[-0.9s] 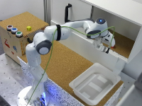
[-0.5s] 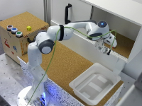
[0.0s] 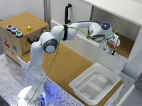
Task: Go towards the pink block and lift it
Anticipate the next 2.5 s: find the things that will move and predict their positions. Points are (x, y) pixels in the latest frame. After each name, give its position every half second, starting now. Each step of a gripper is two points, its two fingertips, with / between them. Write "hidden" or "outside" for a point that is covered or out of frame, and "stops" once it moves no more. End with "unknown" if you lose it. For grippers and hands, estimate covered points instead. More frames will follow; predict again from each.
gripper: (113, 47)/(111, 40) (115, 46)/(113, 39) (116, 47)/(114, 39) (115, 45)/(114, 42) (115, 42)/(114, 40) (111, 41)/(110, 38)

